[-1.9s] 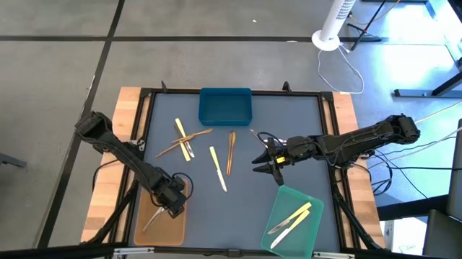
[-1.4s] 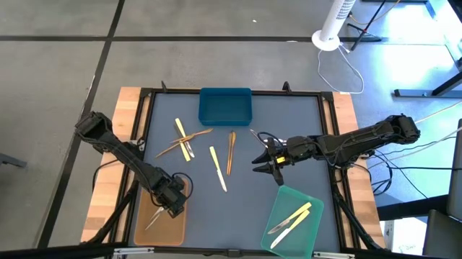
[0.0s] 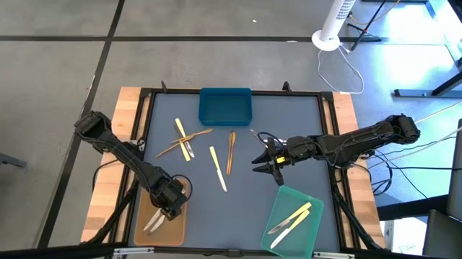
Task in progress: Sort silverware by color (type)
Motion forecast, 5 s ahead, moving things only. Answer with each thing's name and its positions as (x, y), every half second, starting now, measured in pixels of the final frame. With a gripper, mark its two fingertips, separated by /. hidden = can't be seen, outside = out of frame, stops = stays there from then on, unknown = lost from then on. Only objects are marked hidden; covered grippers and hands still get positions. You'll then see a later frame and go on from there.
robot's left gripper: (163, 207)/(167, 213) (167, 203)/(172, 207) (193, 169)/(195, 170) (208, 161)/(210, 160) (214, 163)/(218, 161) (221, 161)/(226, 159) (213, 153)/(220, 154) (211, 155)/(218, 156) (213, 155)/(219, 155) stops

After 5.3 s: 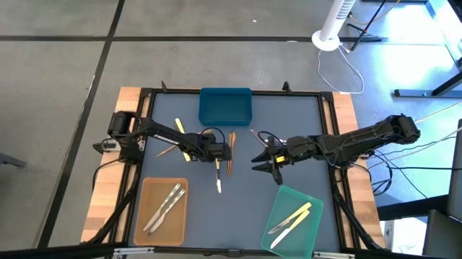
yellow-handled knife: (218, 170) (218, 170) (217, 170) (216, 170) (217, 170) (229, 169) (244, 165) (245, 164) stops
robot's left gripper: (215, 157)/(222, 157) (215, 157)/(221, 157) (215, 157)/(220, 156) (215, 156)/(218, 156) (216, 156)/(218, 157) (231, 157)/(233, 158) (248, 152)/(249, 153) stops
robot's right gripper: (252, 168)/(252, 162) (252, 168)/(252, 162) (252, 168)/(252, 162) (252, 168)/(252, 162) (252, 168)/(252, 162) (256, 164)/(256, 159) (266, 146)/(266, 142) (255, 146)/(257, 142) (246, 147)/(249, 144) (244, 147)/(247, 145) (244, 144)/(245, 144)

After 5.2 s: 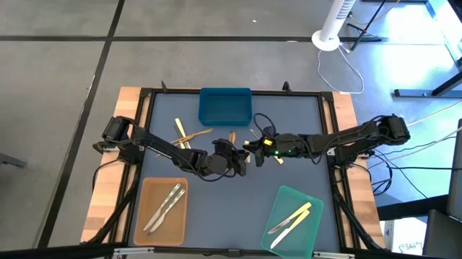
yellow-handled knife: (248, 164) (254, 164) (274, 173) (282, 200) (286, 217) (284, 218) (284, 218) (284, 218) (281, 220) stops
robot's left gripper: (246, 151)/(249, 153) (248, 157)/(251, 159) (248, 163)/(250, 166) stops
robot's right gripper: (244, 145)/(245, 145) (250, 144)/(250, 143) (272, 153)/(272, 152) (289, 180)/(289, 180) (289, 201)/(289, 200) (286, 201)/(287, 200) (286, 204)/(286, 203) (282, 202)/(283, 199) (281, 208)/(283, 202) (281, 207)/(283, 201) (282, 200)/(283, 193)

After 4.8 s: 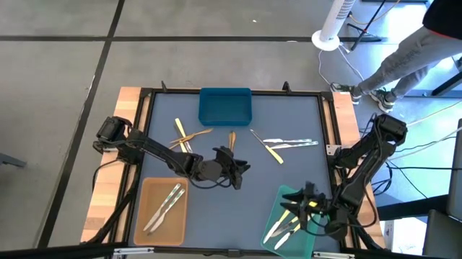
robot's left gripper: (248, 163)/(250, 166) (252, 160)/(254, 165) (245, 147)/(247, 152) (226, 138)/(228, 143) (200, 125)/(203, 130) (167, 122)/(170, 125) (161, 137)/(164, 140) (164, 141)/(168, 144) (166, 144)/(169, 147) (168, 146)/(171, 149) (171, 145)/(174, 148)
robot's right gripper: (281, 203)/(282, 197) (283, 197)/(285, 190) (278, 183)/(280, 176) (271, 166)/(275, 160) (266, 161)/(270, 155) stops

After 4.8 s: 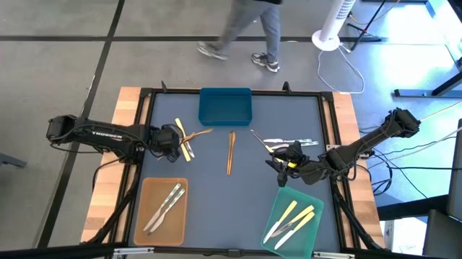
copper knife: (176, 145) (177, 145) (177, 145) (177, 145) (177, 145) (177, 144) (181, 144) (191, 141) (208, 123) (223, 111) (227, 107)
robot's left gripper: (169, 146)/(172, 148) (173, 148)/(176, 150) (171, 149)/(174, 152) (171, 149)/(174, 152) (171, 150)/(173, 152) (172, 150)/(173, 151) (176, 149)/(176, 150) (184, 150)/(185, 150) (205, 126)/(206, 126) (224, 110)/(224, 111) (223, 109)/(223, 110)

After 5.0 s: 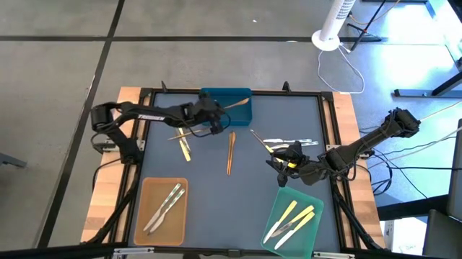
robot's left gripper: (223, 109)/(223, 110) (220, 109)/(221, 110) (220, 108)/(221, 111) (219, 107)/(221, 112) (221, 107)/(223, 112) (232, 114)/(234, 121) (231, 137)/(232, 145) (213, 154)/(213, 162) (210, 156)/(210, 164) stops
robot's right gripper: (266, 161)/(270, 154) (266, 160)/(270, 154) (266, 161)/(270, 154) (266, 161)/(270, 154) (266, 161)/(270, 155) (266, 162)/(270, 155) (266, 164)/(269, 157) (268, 168)/(270, 161) (275, 145)/(279, 139) (275, 142)/(281, 137) (272, 151)/(277, 146)

